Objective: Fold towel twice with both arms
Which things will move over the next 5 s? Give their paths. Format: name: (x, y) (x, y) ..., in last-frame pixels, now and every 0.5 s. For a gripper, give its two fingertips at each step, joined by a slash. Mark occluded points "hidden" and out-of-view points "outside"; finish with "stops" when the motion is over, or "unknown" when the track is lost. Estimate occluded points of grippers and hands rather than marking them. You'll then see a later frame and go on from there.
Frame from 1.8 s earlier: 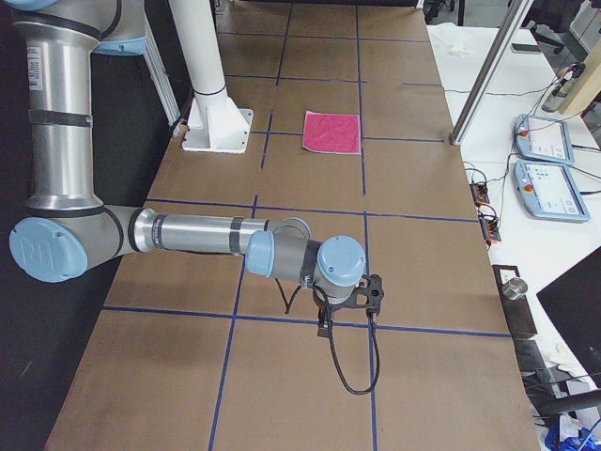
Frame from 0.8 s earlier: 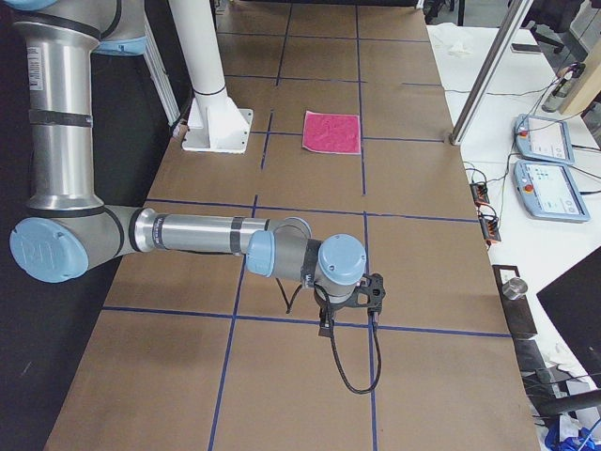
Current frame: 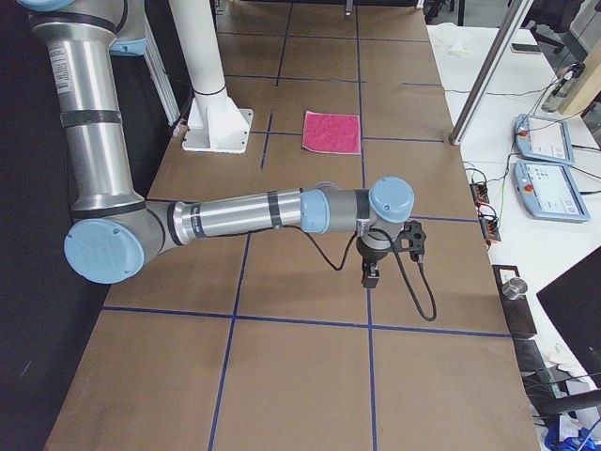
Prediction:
robot's left gripper: (345, 12)/(346, 20) (337, 51)/(341, 60) (322, 86)/(328, 97) (313, 104)/(319, 113) (309, 108)/(314, 116) (307, 110)/(312, 117) (308, 112)/(311, 117) (308, 113)/(308, 113) stops
robot's right gripper: (362, 249)/(364, 281) (368, 208)/(371, 236) (367, 171)/(363, 196) (357, 151)/(350, 173) (344, 140)/(336, 160) (338, 139)/(330, 158) (335, 139)/(327, 158) (331, 137)/(323, 155) (322, 139)/(314, 156) (311, 139)/(303, 155) (310, 141)/(302, 155)

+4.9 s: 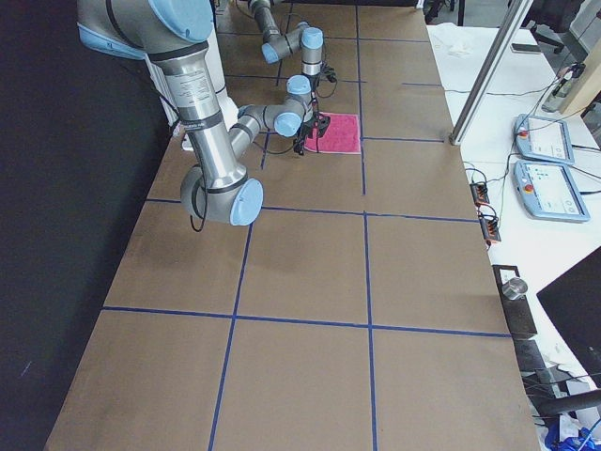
pink and grey towel: (332, 133) (333, 133) (333, 133) (333, 133) (336, 132) (340, 131) (343, 131) (345, 132) (348, 133) stops
robot's left gripper: (308, 112)/(308, 112) (308, 112)/(308, 112) (308, 112)/(308, 112) (308, 112)/(308, 112) (310, 111)/(310, 111) (321, 106)/(321, 106) (328, 105)/(328, 105) (340, 109)/(340, 109) (354, 108)/(357, 110) (359, 101)/(369, 108) (352, 100)/(362, 107)
robot's right gripper: (310, 139)/(301, 155) (308, 147)/(303, 157) (307, 151)/(305, 154) (306, 149)/(306, 149) (308, 146)/(308, 146) (319, 140)/(319, 140) (336, 138)/(336, 138) (348, 140)/(348, 140) (361, 141)/(361, 141) (378, 143)/(372, 151) (388, 136)/(377, 152)

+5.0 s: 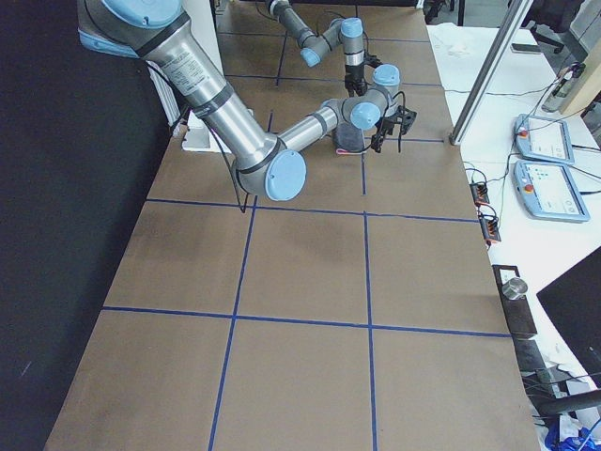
robot's left gripper: (351, 100)/(361, 107) (335, 103)/(346, 111) (327, 112)/(336, 119) (331, 111)/(338, 118) (334, 111)/(340, 117) (334, 113)/(339, 117) (336, 115)/(337, 116) (344, 114)/(344, 115) (352, 130)/(352, 131) (345, 140)/(345, 140) (337, 146)/(338, 147)
robot's right gripper: (389, 136)/(378, 153) (389, 146)/(380, 164) (387, 153)/(381, 173) (388, 158)/(382, 178) (388, 160)/(381, 180) (389, 161)/(382, 181) (389, 162)/(382, 182) (385, 171)/(379, 192) (372, 186)/(368, 207) (368, 194)/(365, 216) (369, 195)/(365, 217)

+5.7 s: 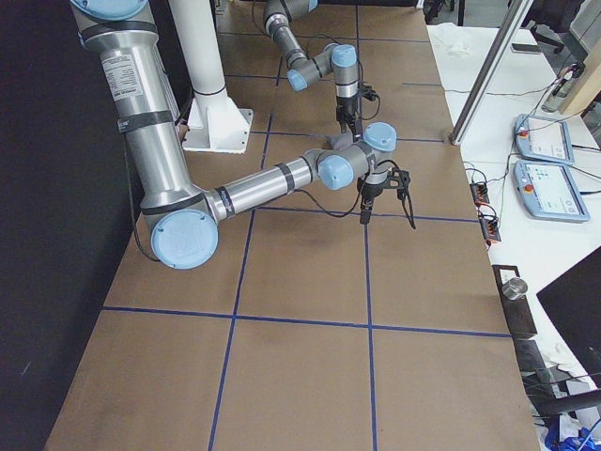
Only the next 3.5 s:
robot's left gripper: (344, 134)/(354, 143) (346, 99)/(355, 108) (347, 50)/(349, 59) (355, 4)/(353, 15) outside outside outside outside
robot's right gripper: (366, 200)/(363, 222) (364, 219)/(364, 244) (358, 247)/(361, 274) (348, 266)/(353, 297) (336, 284)/(341, 317) (329, 292)/(331, 326) (325, 297)/(324, 332) (324, 303)/(321, 339)

